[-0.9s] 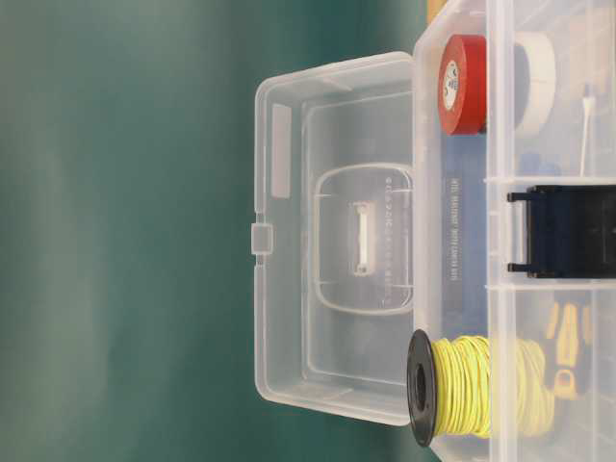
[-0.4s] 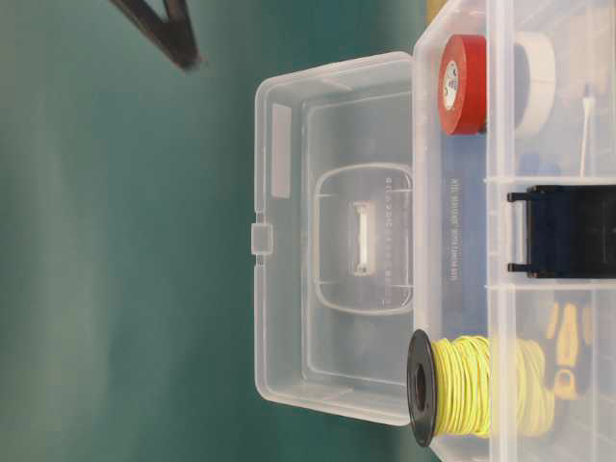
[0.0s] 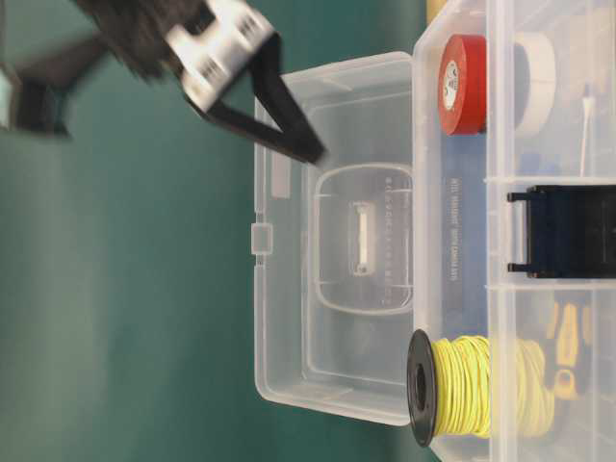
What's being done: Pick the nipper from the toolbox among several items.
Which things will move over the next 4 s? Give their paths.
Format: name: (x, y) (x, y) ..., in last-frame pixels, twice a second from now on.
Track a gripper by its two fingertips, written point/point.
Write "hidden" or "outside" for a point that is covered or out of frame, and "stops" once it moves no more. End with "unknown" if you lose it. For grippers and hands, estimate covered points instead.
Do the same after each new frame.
blue-handled nipper pliers: (545, 231) (545, 231) (481, 227) (416, 223) (351, 218) (329, 211) hidden hidden hidden
black robot gripper: (317, 162)/(324, 155) (467, 205)/(470, 197) (431, 208)/(432, 200) (392, 211)/(392, 203) (354, 214)/(352, 206) (328, 202)/(329, 190) outside outside outside

